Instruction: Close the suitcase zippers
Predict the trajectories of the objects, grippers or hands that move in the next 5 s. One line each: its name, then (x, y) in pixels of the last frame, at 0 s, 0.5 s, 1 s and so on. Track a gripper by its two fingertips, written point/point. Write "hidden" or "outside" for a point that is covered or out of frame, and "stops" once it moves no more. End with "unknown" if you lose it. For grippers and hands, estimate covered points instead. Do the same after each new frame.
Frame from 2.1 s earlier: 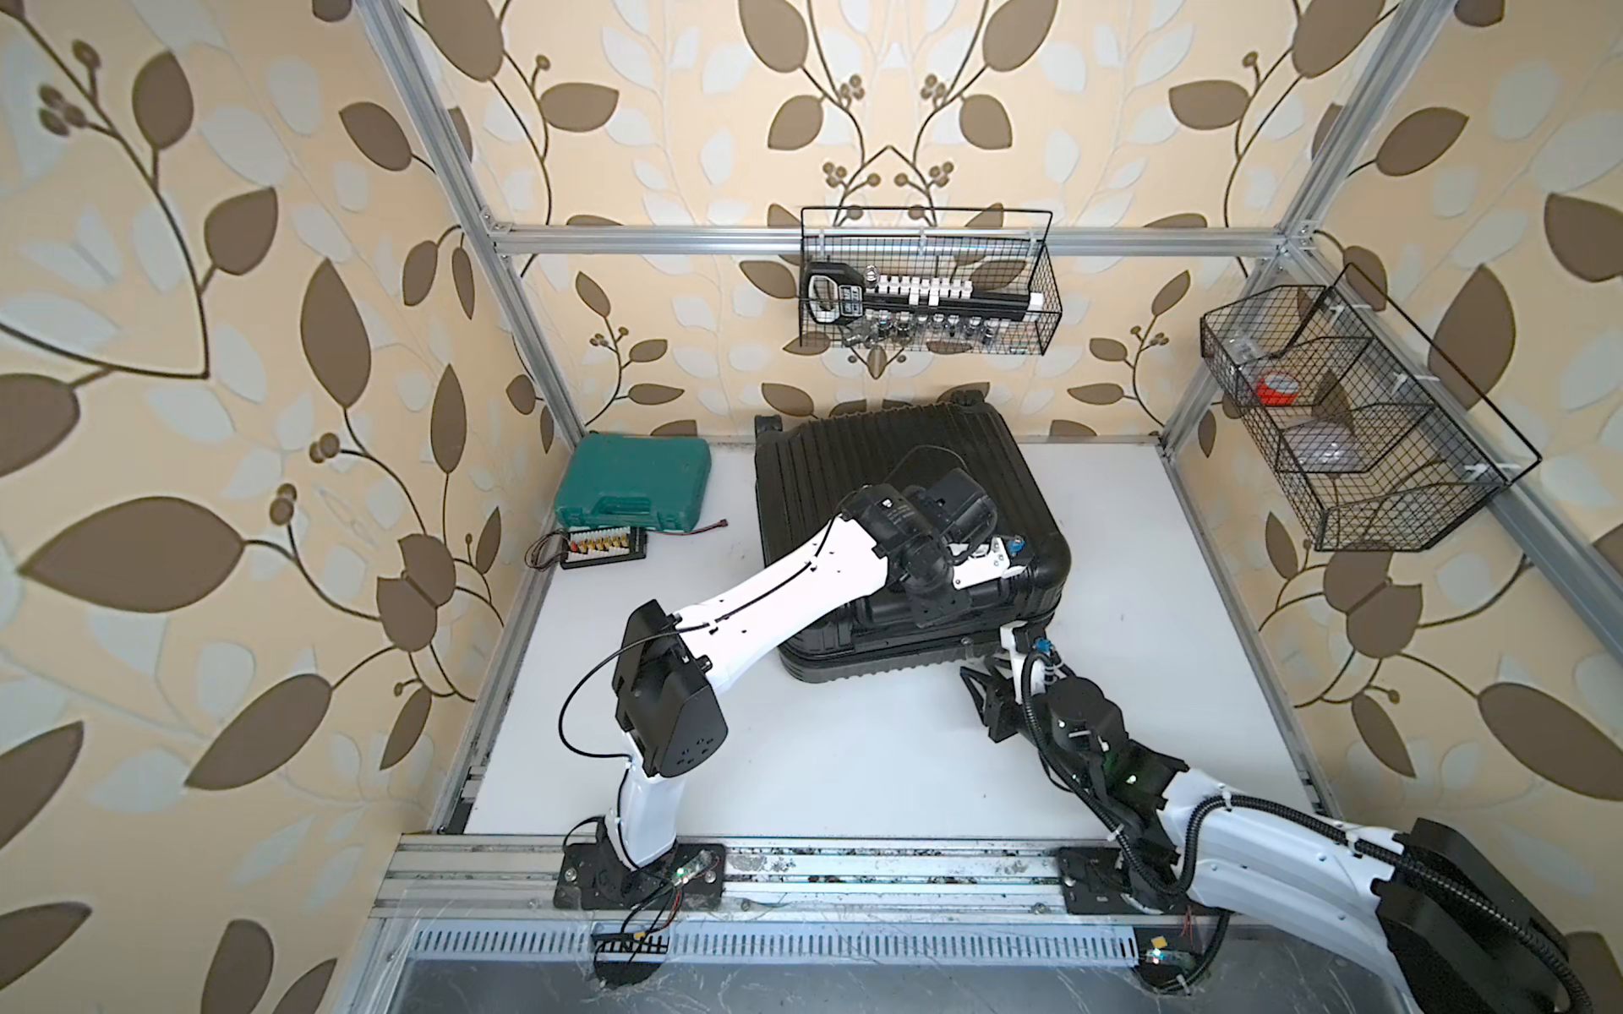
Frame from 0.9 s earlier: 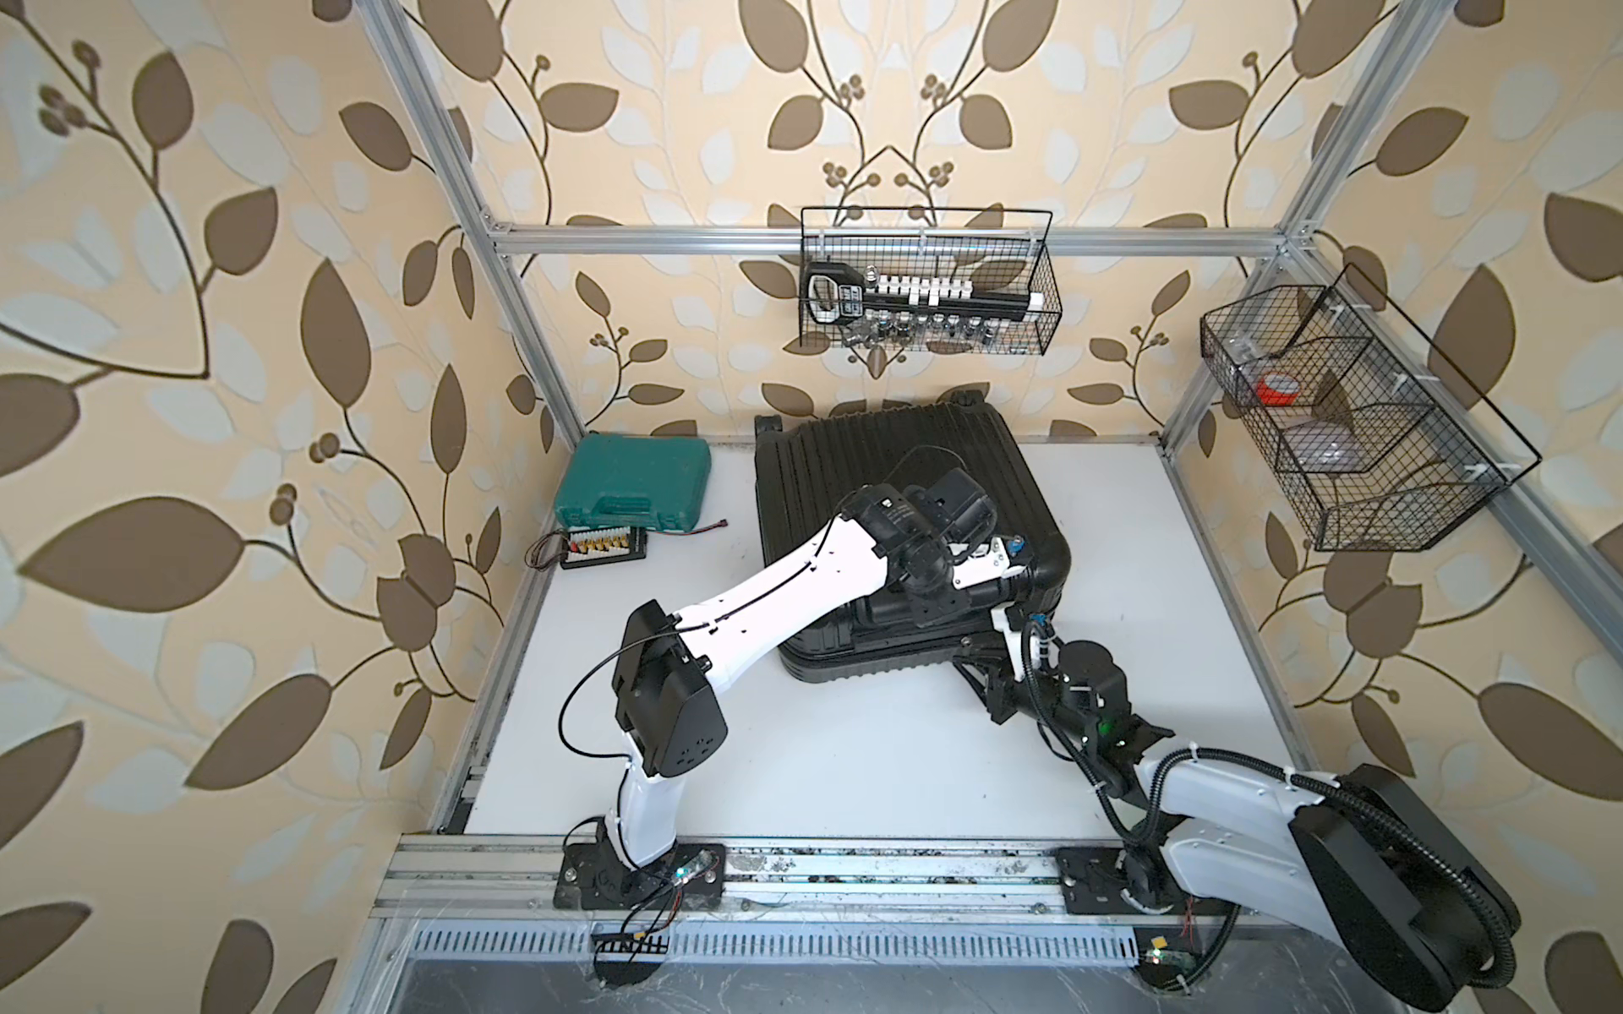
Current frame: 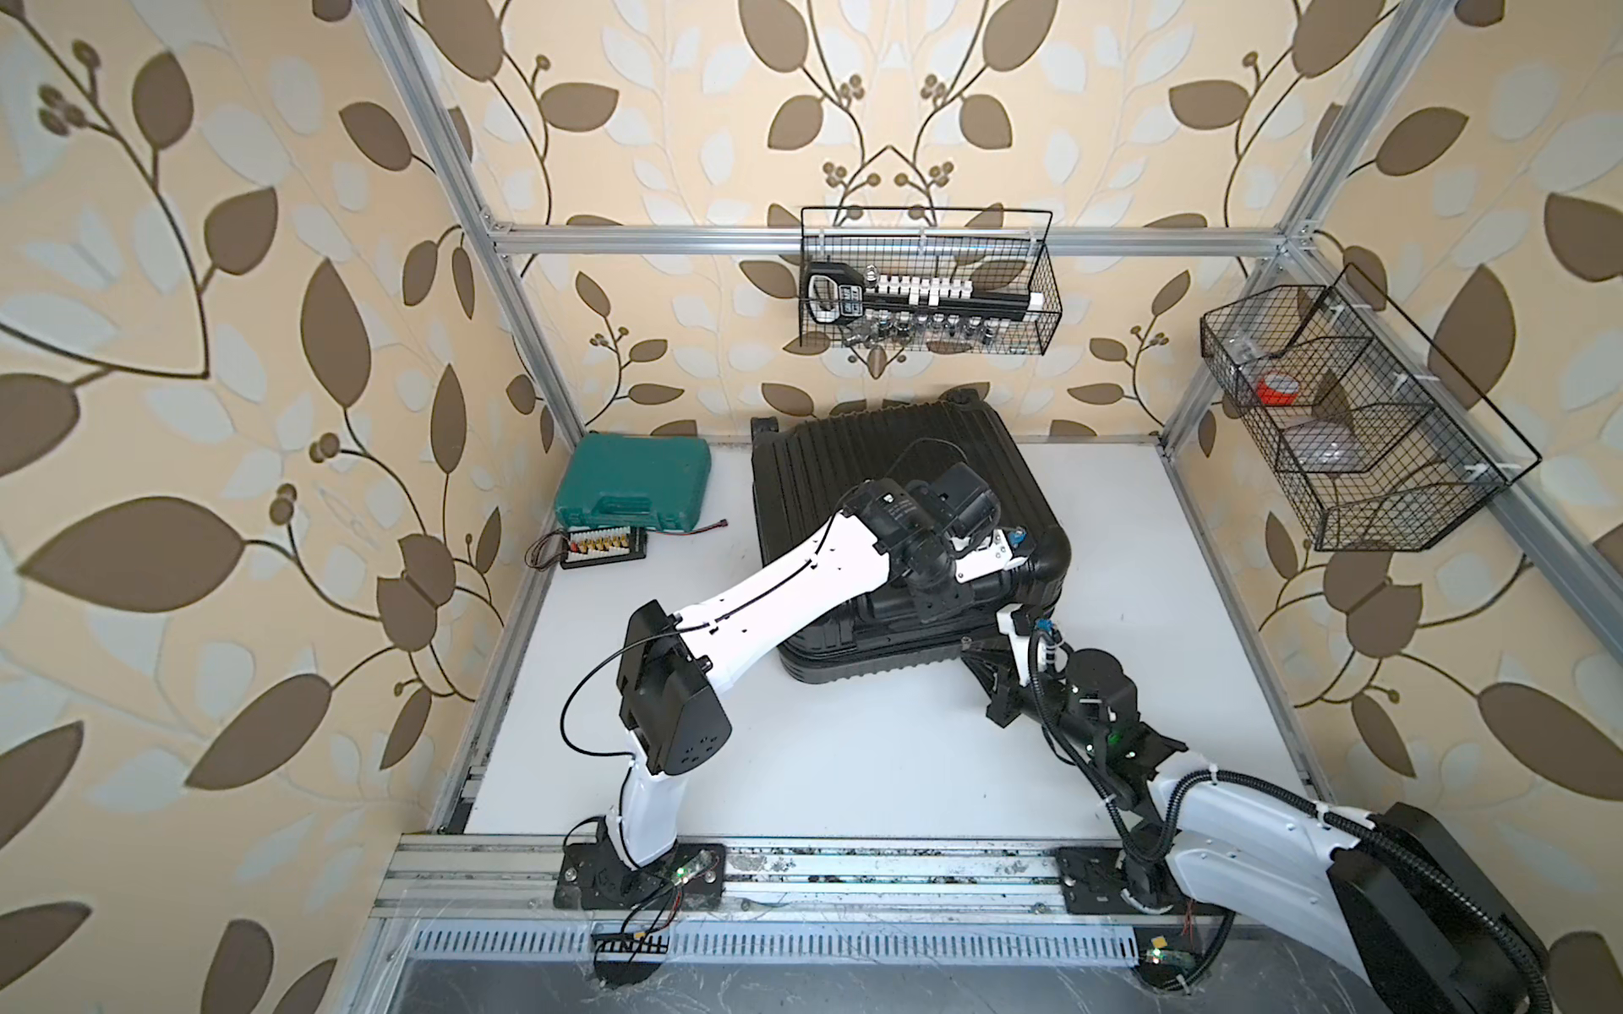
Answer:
robot's left gripper: (940, 578)/(946, 595) (958, 566)/(966, 582) (977, 558)/(987, 572) (991, 551)/(1002, 564) (1006, 556)/(1018, 567) (1018, 525)/(1053, 554) (926, 422)/(973, 450) (748, 412)/(779, 416) (756, 459)/(780, 464) (754, 482)/(777, 488) (746, 543)/(769, 549)
robot's right gripper: (963, 654)/(963, 653) (939, 661)/(939, 661) (907, 681)/(907, 681) (891, 695)/(892, 694) (886, 700)/(886, 699) (895, 699)/(895, 699) (909, 702)/(909, 701) (910, 702)/(910, 702) (912, 701)/(912, 701) (939, 689)/(939, 689) (998, 641)/(998, 641)

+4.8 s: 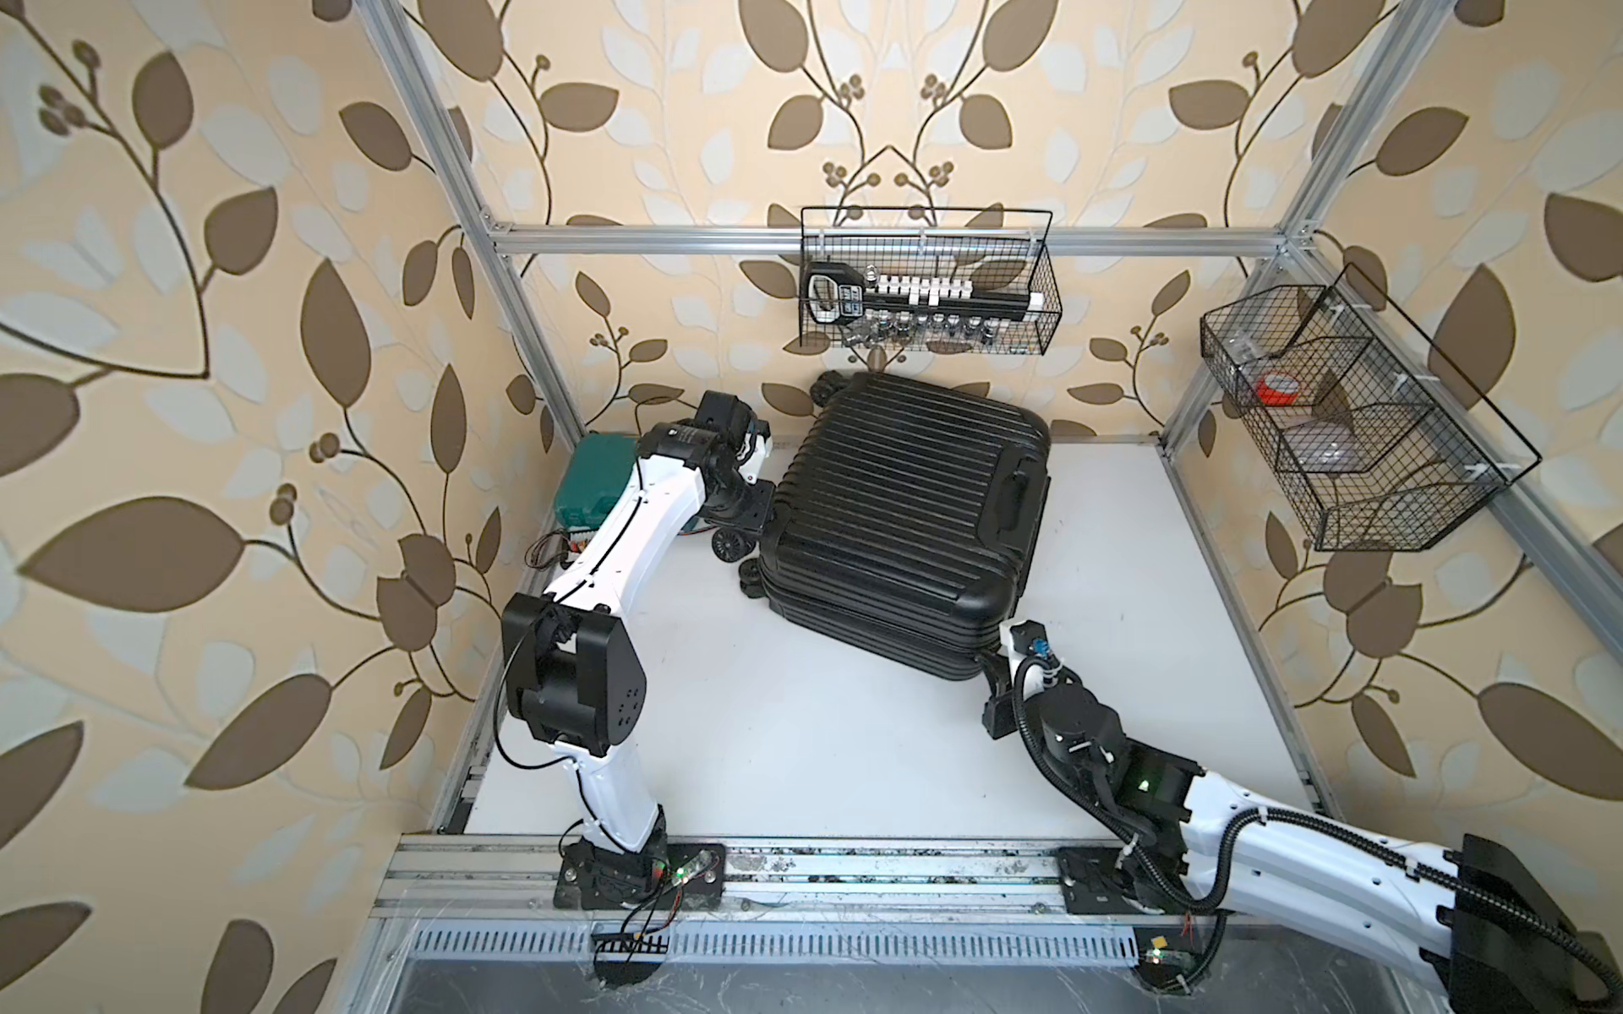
robot's left gripper: (745, 520)/(767, 526) (747, 571)/(779, 579) (741, 571)/(773, 612) (757, 568)/(771, 615) (762, 582)/(768, 608) stops
robot's right gripper: (980, 655)/(980, 655) (1022, 625)/(1022, 625) (1023, 623)/(1023, 623) (1022, 623)/(1022, 623) (1018, 629)/(1018, 629) (997, 645)/(997, 645) (984, 652)/(990, 650) (974, 654)/(994, 649) (990, 642)/(1011, 640) (1009, 637)/(1032, 637) (988, 643)/(1008, 640)

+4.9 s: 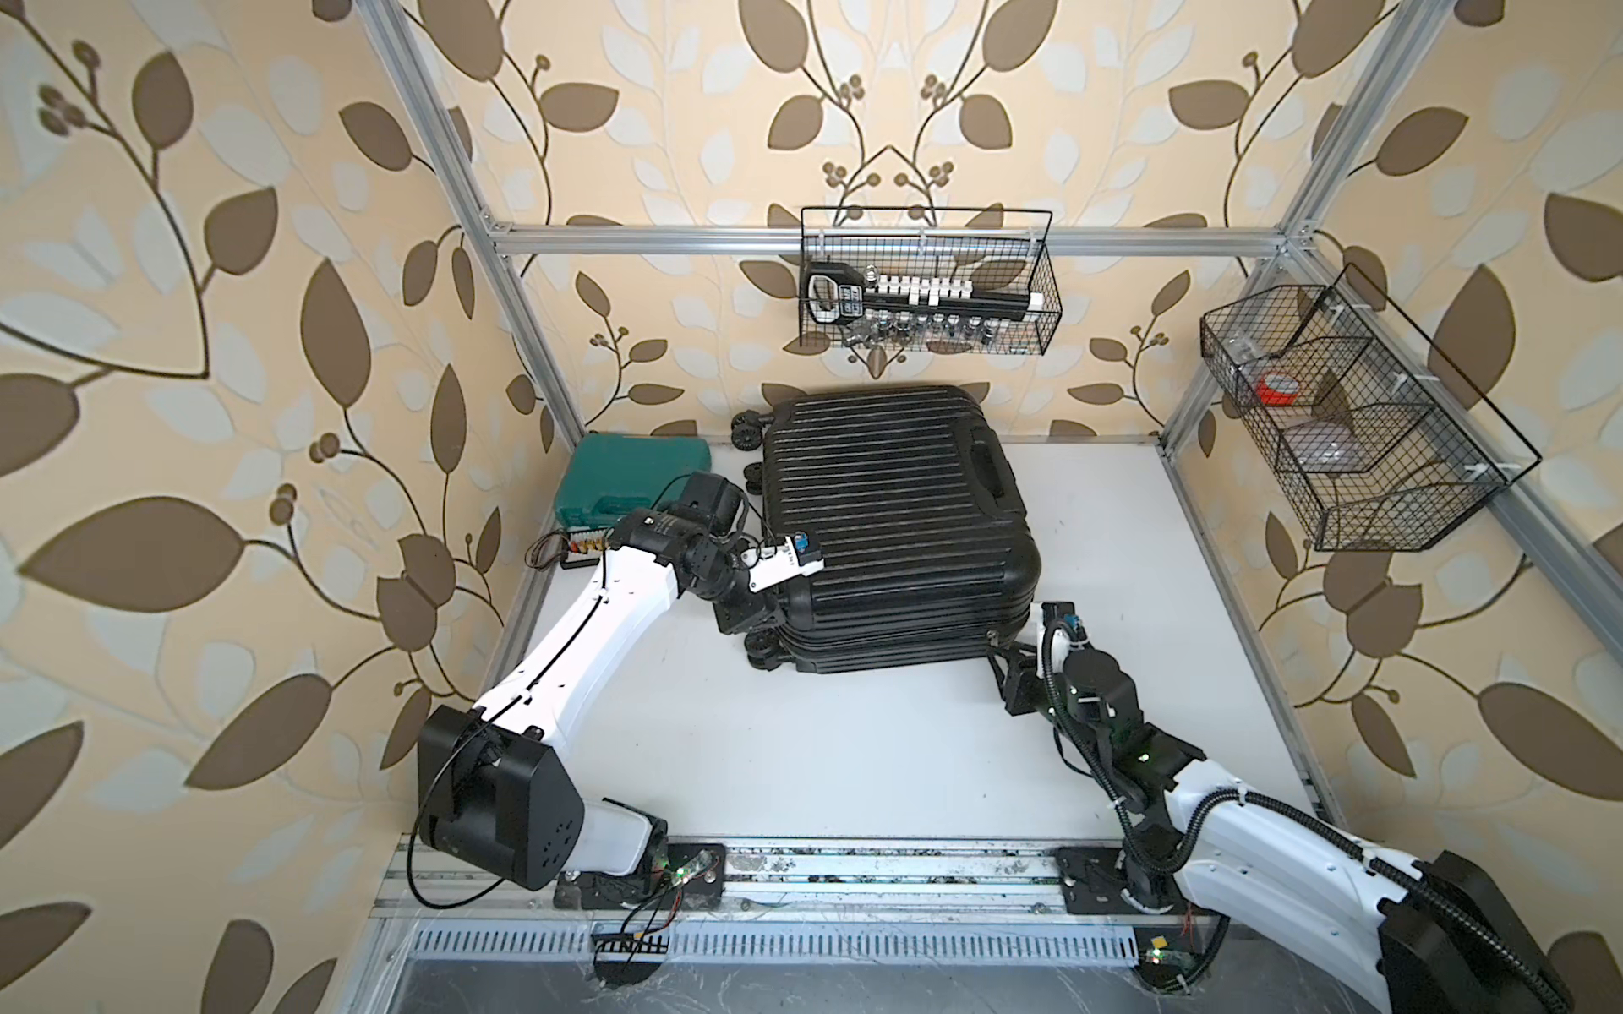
black hard-shell suitcase: (893, 530) (893, 530) (892, 530) (890, 530) (889, 528) (888, 527) (891, 529) (908, 531) (930, 527) (936, 524) (946, 522)
robot's left gripper: (768, 592)/(776, 618) (768, 591)/(776, 618) (768, 592)/(776, 618) (768, 592)/(775, 618) (768, 591)/(775, 617) (768, 591)/(776, 617) (780, 597)/(788, 622) (818, 613)/(828, 637) (862, 612)/(875, 635) (879, 613)/(899, 649) (864, 544)/(899, 595)
robot's right gripper: (990, 648)/(1009, 645) (991, 642)/(1009, 640) (977, 650)/(990, 646) (980, 647)/(984, 645) (977, 643)/(982, 641) (979, 640)/(980, 640) (975, 644)/(976, 644) (935, 660)/(935, 660) (901, 680)/(901, 680) (904, 683)/(904, 682) (944, 682)/(944, 682)

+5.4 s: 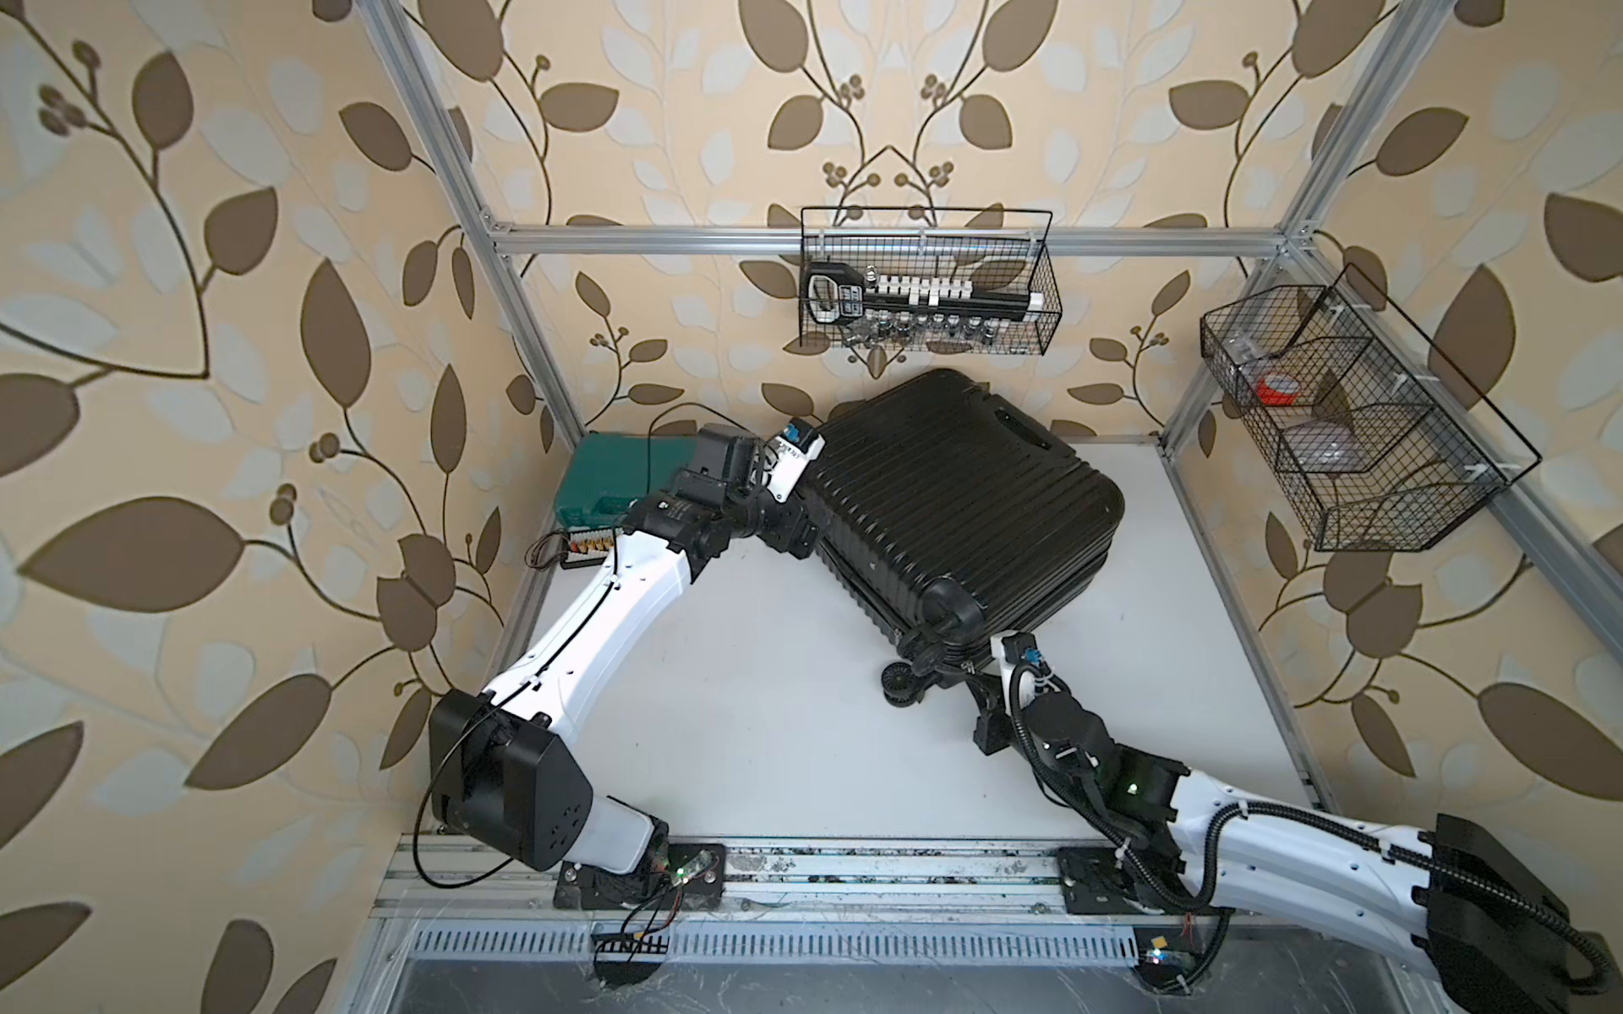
black hard-shell suitcase: (954, 520) (954, 520) (954, 520) (949, 520) (887, 528) (867, 530) (868, 530) (869, 530) (876, 527) (884, 524) (893, 522)
robot's left gripper: (782, 488)/(830, 521) (749, 465)/(794, 495) (764, 471)/(795, 496) (768, 487)/(786, 499) (714, 568)/(739, 574) (693, 558)/(742, 578) (852, 546)/(871, 604) (909, 546)/(907, 606) (932, 534)/(935, 593) (942, 529)/(950, 587) (957, 526)/(972, 581)
robot's right gripper: (970, 674)/(970, 673) (971, 673)/(971, 673) (973, 673)/(973, 673) (978, 671)/(979, 671) (988, 657)/(988, 657) stops

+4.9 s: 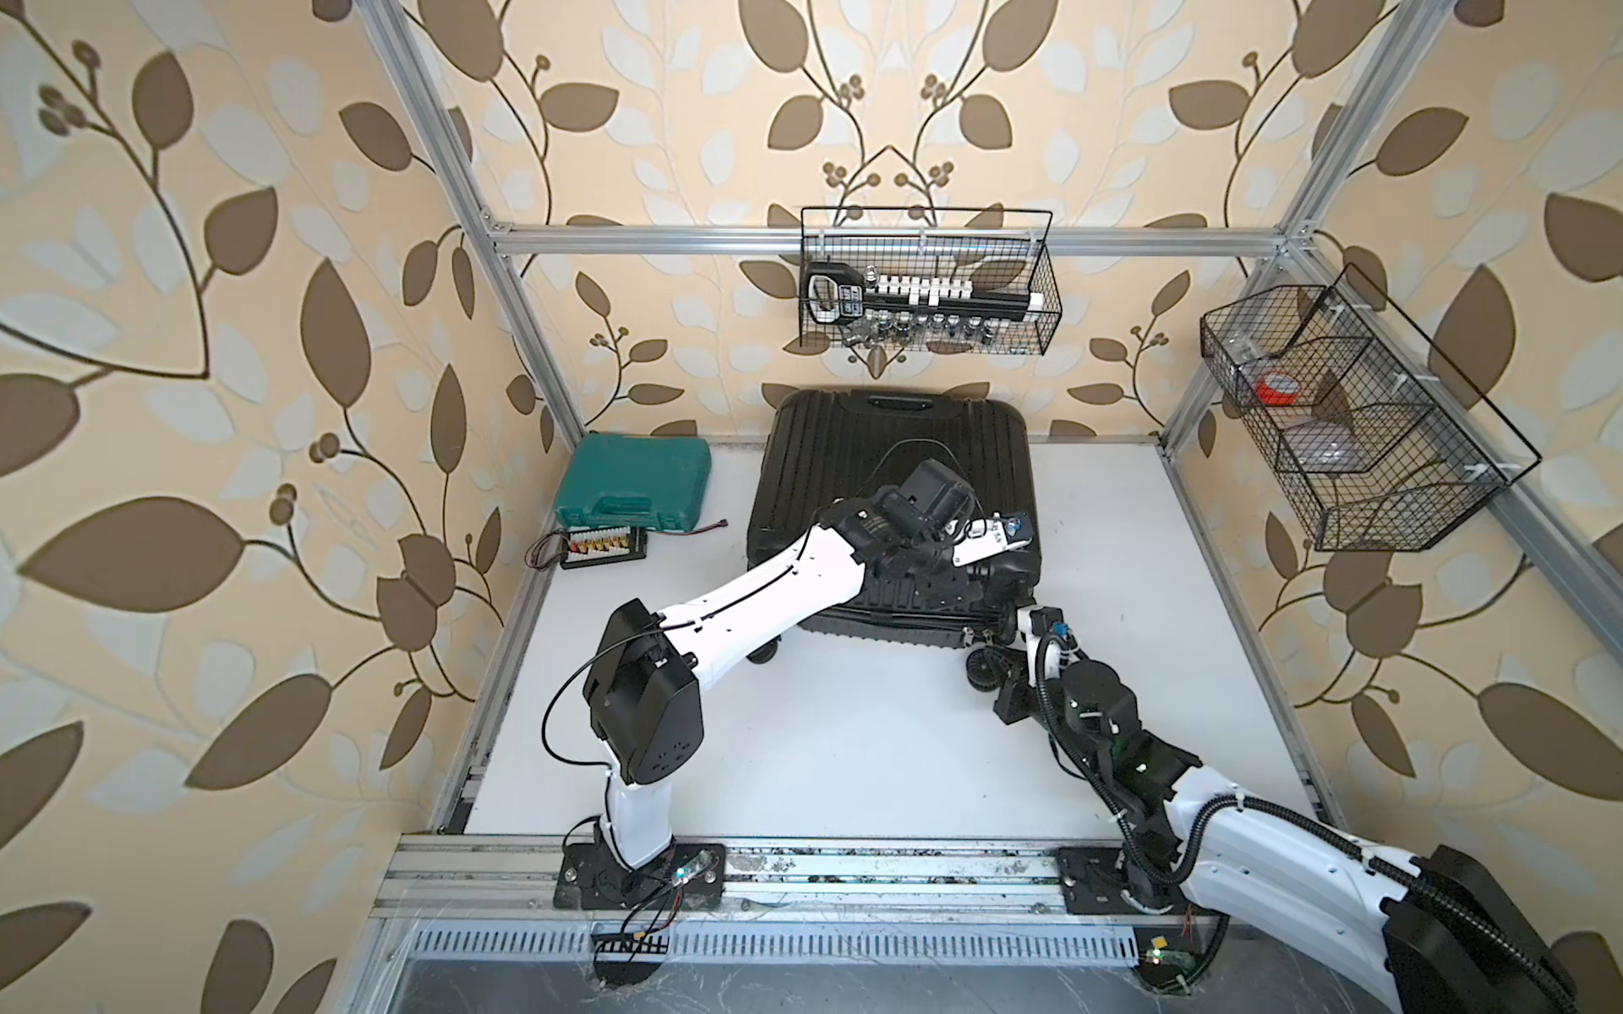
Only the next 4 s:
robot's left gripper: (953, 526)/(967, 582) (984, 519)/(1002, 574) (974, 494)/(1004, 550) (752, 449)/(827, 463) (593, 594)/(663, 567) (612, 615)/(675, 598) (647, 592)/(708, 589) stops
robot's right gripper: (986, 649)/(986, 649) (988, 649)/(988, 649) (1000, 641)/(1025, 638) (1049, 636)/(1082, 646) (1097, 613)/(1135, 633) (1104, 579)/(1152, 597) (1089, 567)/(1142, 579) (1083, 571)/(1136, 579) (1061, 574)/(1122, 581)

